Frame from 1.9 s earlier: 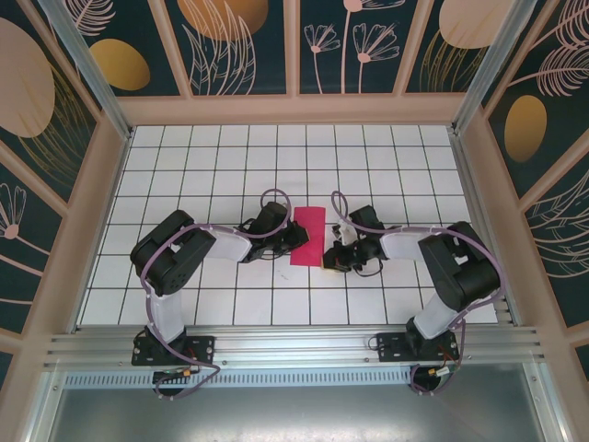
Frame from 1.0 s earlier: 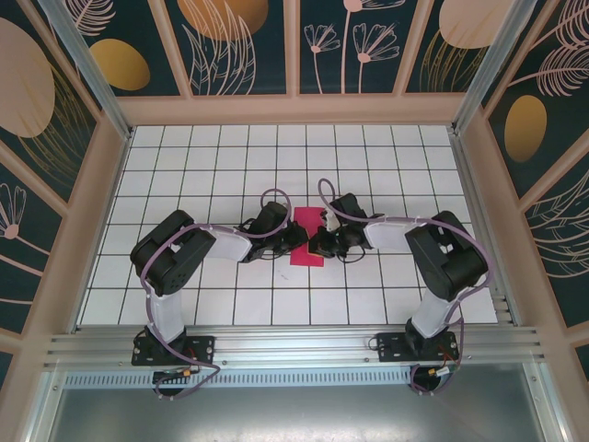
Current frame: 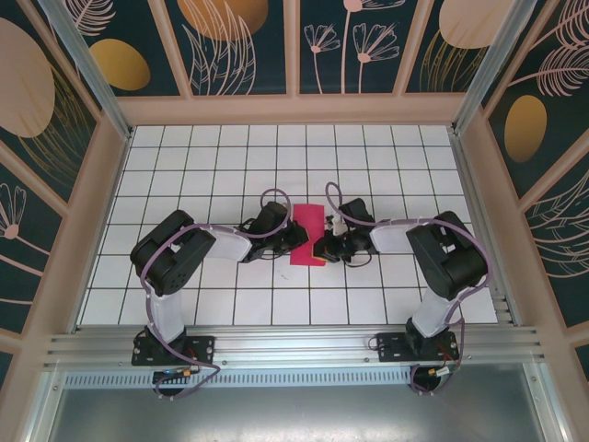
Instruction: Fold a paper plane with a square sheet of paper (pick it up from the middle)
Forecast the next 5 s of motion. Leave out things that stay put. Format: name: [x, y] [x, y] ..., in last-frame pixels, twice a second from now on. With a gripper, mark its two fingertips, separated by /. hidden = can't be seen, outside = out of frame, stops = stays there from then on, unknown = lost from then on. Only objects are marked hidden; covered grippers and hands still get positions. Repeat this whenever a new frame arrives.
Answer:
robot's left gripper: [304, 238]/[306, 237] [302, 238]/[306, 237] [302, 236]/[305, 234] [303, 237]/[307, 235] [305, 241]/[308, 240] [305, 240]/[308, 239] [305, 240]/[308, 238] [304, 239]/[309, 237] [298, 218]/[303, 216] [298, 232]/[301, 231] [297, 236]/[300, 235]
robot's right gripper: [313, 255]/[314, 256] [312, 250]/[314, 251] [316, 256]/[316, 256] [312, 260]/[312, 260] [311, 257]/[312, 257] [312, 264]/[312, 264] [311, 257]/[312, 257] [313, 259]/[314, 259] [318, 232]/[327, 236] [313, 231]/[323, 235] [314, 232]/[322, 236]

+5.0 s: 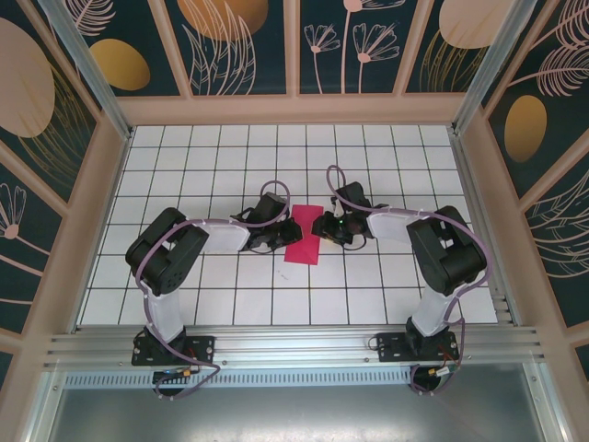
red folded paper: [305, 234] [303, 234] [302, 235] [309, 227] [316, 219] [338, 208] [327, 222] [312, 236] stops
robot's left gripper: [297, 236]/[300, 235] [297, 236]/[300, 235] [297, 237]/[300, 236] [297, 237]/[300, 236] [295, 236]/[298, 234] [253, 214]/[260, 212] [206, 217]/[211, 213] [222, 222]/[231, 218] [283, 228]/[289, 226] [287, 238]/[294, 234] [294, 236]/[299, 234]
robot's right gripper: [313, 232]/[322, 236] [312, 231]/[320, 235] [311, 233]/[318, 238] [307, 235]/[312, 237] [312, 240]/[312, 240] [352, 194]/[352, 194] [313, 240]/[314, 239] [294, 238]/[309, 236] [336, 231]/[347, 236] [325, 232]/[335, 236] [324, 234]/[334, 238]

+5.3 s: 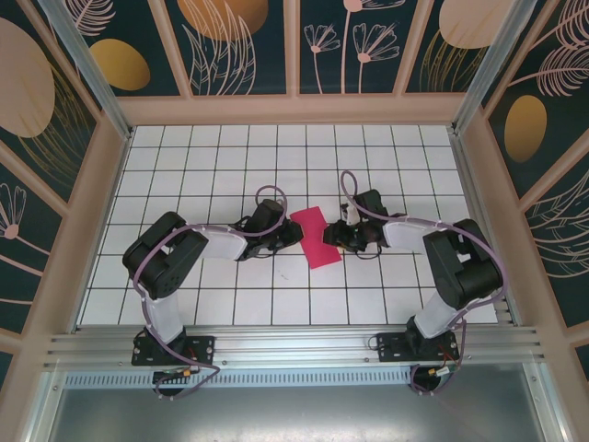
robot's left gripper: [296, 235]/[301, 233] [298, 235]/[303, 233] [298, 235]/[303, 233] [299, 235]/[304, 233] [299, 235]/[304, 233] [299, 235]/[305, 233] [300, 235]/[305, 233] [298, 237]/[306, 237] [323, 255]/[338, 263] [325, 252]/[338, 260] [330, 254]/[331, 255]

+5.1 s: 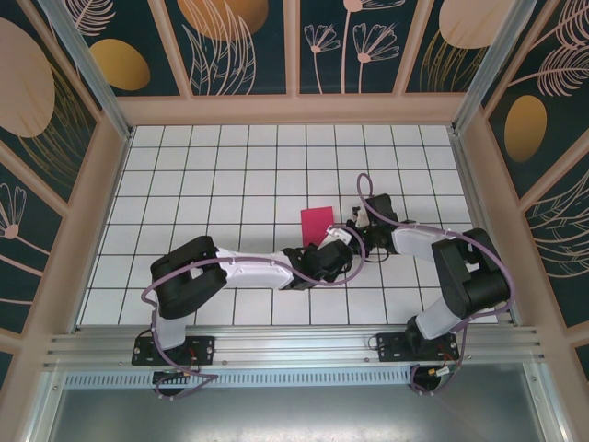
robot's left gripper: [330, 254]/[331, 255] [323, 256]/[324, 256] [321, 257]/[321, 257] [318, 252]/[319, 252] [316, 245]/[317, 245] [313, 244]/[314, 244] [313, 239]/[313, 240] [313, 244]/[314, 244] [311, 246]/[311, 246] stops
robot's right gripper: [331, 242]/[334, 244] [330, 223]/[334, 225] [321, 228]/[323, 229] stops

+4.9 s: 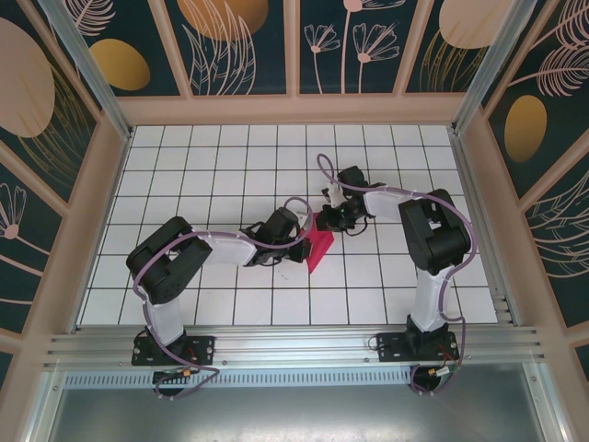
robot's right gripper: [317, 229]/[320, 229] [318, 218]/[320, 219] [320, 226]/[322, 226] [320, 226]/[322, 226] [320, 226]/[322, 226] [320, 226]/[322, 226] [323, 211]/[327, 212] [324, 239]/[325, 239] [323, 243]/[324, 243] [326, 246]/[327, 246] [328, 246]/[330, 246]

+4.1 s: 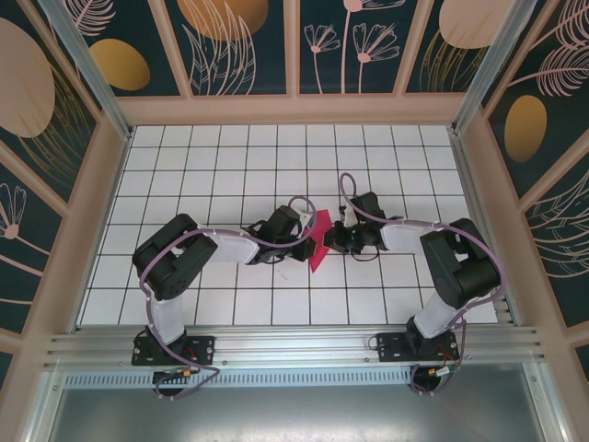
robot's right gripper: [323, 244]/[324, 244] [327, 246]/[328, 247] [327, 243]/[329, 244] [328, 239]/[329, 239] [331, 235]/[333, 235] [334, 237]/[334, 237] [334, 233]/[335, 233] [336, 235]/[337, 235] [328, 247]/[329, 248] [327, 251]/[329, 251] [323, 256]/[324, 257]

